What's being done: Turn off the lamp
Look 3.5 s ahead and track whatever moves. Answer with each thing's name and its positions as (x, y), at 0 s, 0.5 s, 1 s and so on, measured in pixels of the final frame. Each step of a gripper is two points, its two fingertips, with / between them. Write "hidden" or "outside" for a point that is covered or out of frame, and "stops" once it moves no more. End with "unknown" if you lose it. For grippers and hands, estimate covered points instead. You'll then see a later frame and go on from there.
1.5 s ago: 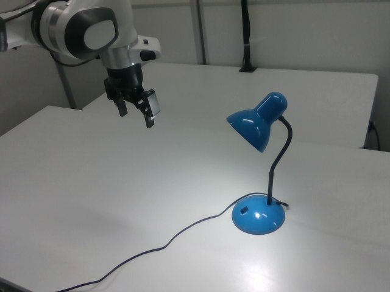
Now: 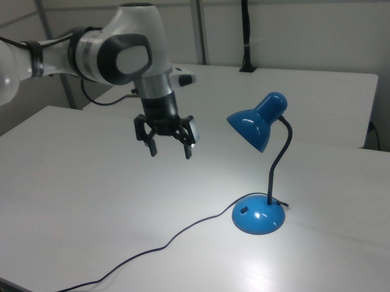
gripper: (188, 157)/(156, 155) (220, 184)/(204, 183) (238, 203)/(238, 203) (240, 209)/(240, 209) (243, 212)/(243, 212) (244, 211)/(244, 211) (239, 216)/(239, 216) (212, 209)/(199, 208)

